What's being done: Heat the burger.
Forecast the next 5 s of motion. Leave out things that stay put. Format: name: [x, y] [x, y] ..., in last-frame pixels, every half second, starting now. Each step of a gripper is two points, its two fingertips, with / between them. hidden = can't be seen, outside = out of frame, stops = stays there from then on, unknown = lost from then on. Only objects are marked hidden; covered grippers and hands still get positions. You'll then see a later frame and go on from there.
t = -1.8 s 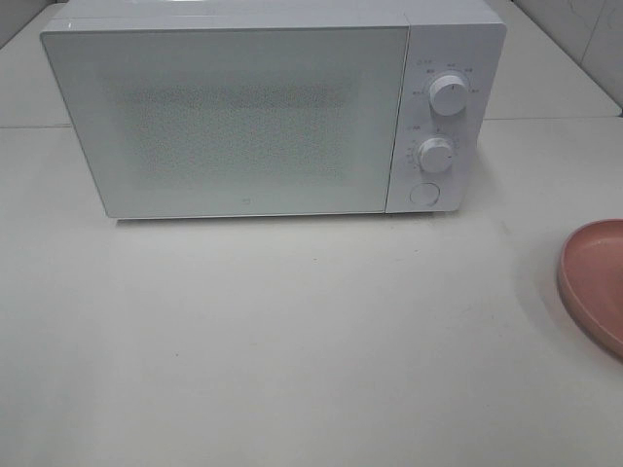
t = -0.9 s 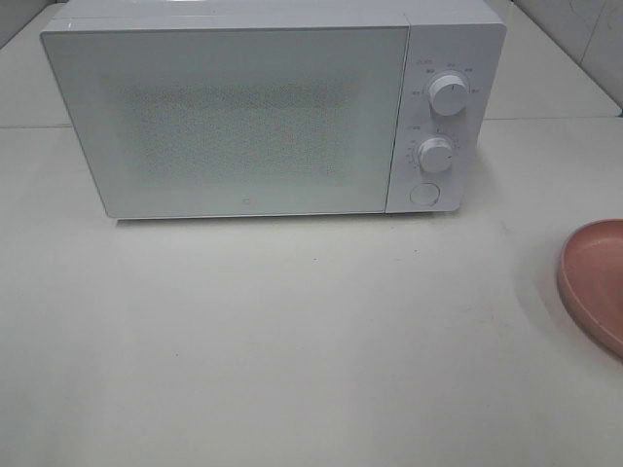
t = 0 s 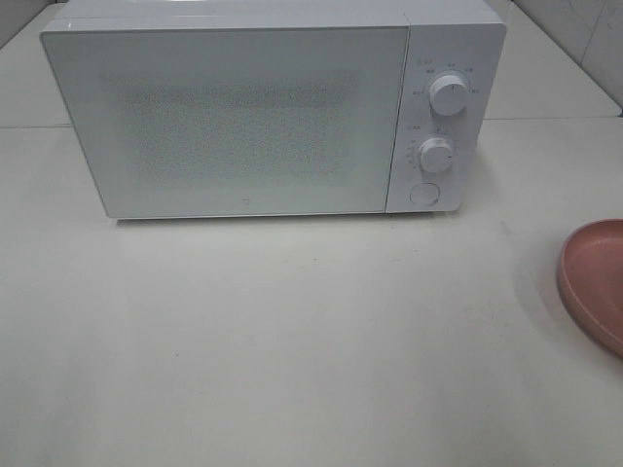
black robot gripper: outside [567, 94]/[572, 92] [554, 97]/[560, 95] [507, 120]/[513, 118] [456, 160]/[462, 158] [433, 188]/[439, 186] [443, 192]/[448, 193] [461, 196]/[463, 202] [452, 204]/[453, 210] [441, 203]/[442, 210] [428, 190]/[429, 196]

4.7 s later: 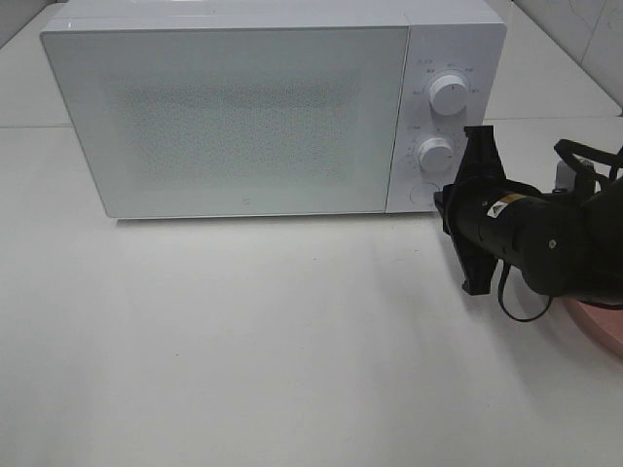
white microwave door: [237, 123] [237, 123] [237, 123] [237, 123] [227, 145] [215, 171] [162, 210] [148, 220] stops
black robot gripper: [435, 195]/[436, 201] [422, 185]/[423, 192] [426, 188]/[427, 195] [420, 187]/[421, 194] [417, 188]/[418, 194] [415, 189]/[416, 196] [415, 189]/[416, 196] [416, 186]/[417, 193] [421, 178]/[422, 185] [420, 199]/[423, 205] [425, 241]/[430, 245]

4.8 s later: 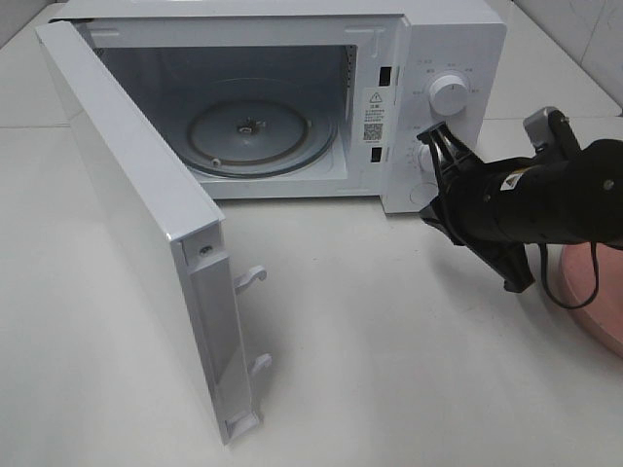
black robot gripper: [421, 211]/[424, 217] [429, 274]/[437, 277] [462, 304]/[479, 305] [506, 292]/[542, 283] [546, 281]/[596, 266] [560, 281]/[606, 266] [538, 301]/[581, 285] [529, 315]/[591, 298] [550, 319]/[594, 306] [568, 315]/[587, 306] [581, 315]/[597, 306]

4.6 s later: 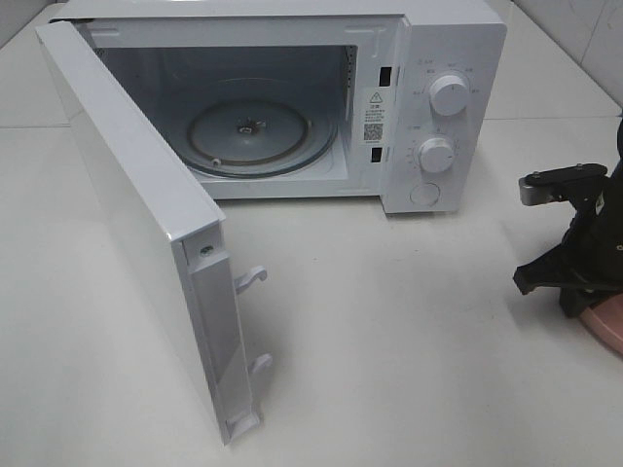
pink plate: [621, 291] hidden hidden hidden hidden hidden [621, 268] [621, 267] [621, 275] [621, 280] [621, 272]
black robot gripper: [569, 314]/[587, 306] [584, 315]/[599, 306] [599, 316]/[611, 307] [614, 317]/[621, 308] [620, 308]/[621, 299] [619, 311]/[621, 302] [608, 318]/[618, 309] [601, 324]/[612, 314] [601, 333]/[610, 321] [610, 344]/[617, 331] [615, 347]/[620, 333]

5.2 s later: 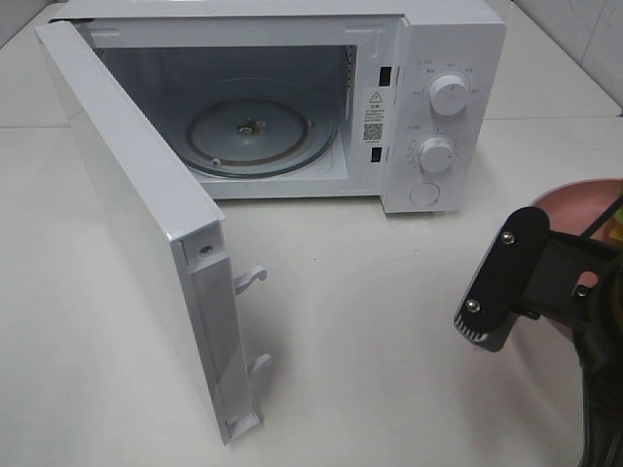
pink plate: [621, 267] [556, 245] [488, 234] [417, 239] [360, 244] [359, 247] [350, 244] [322, 212] [293, 193] [274, 179] [255, 165]
burger: [621, 212] [562, 190] [493, 177] [410, 179] [344, 181] [344, 188] [337, 187] [314, 158] [286, 143] [266, 135] [246, 127]
black robot gripper: [614, 345]/[619, 331] [568, 324]/[572, 309] [521, 308]/[524, 294] [473, 301]/[476, 286] [437, 294]/[439, 278] [445, 288]/[449, 273] [445, 278]/[449, 264] [412, 241]/[416, 228] [366, 216]/[369, 204] [338, 199]/[340, 188] [309, 182]/[311, 171]

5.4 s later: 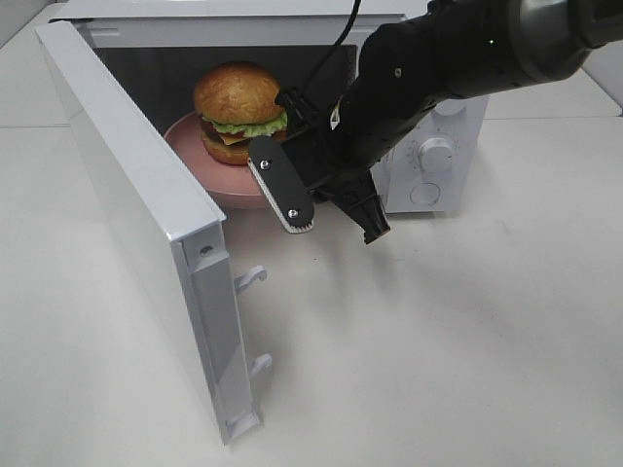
pink plate: [244, 156] [253, 134] [263, 128] stops
burger: [241, 113] [252, 92] [265, 91] stops
black robot gripper: [290, 171]/[292, 161] [282, 155]/[284, 145] [282, 152]/[283, 142] [282, 158]/[282, 140] [282, 164]/[281, 137] [286, 175]/[284, 133] [307, 202]/[306, 125] [331, 203]/[342, 125] [375, 216]/[380, 148] [450, 247]/[420, 207] [545, 254]/[494, 239]

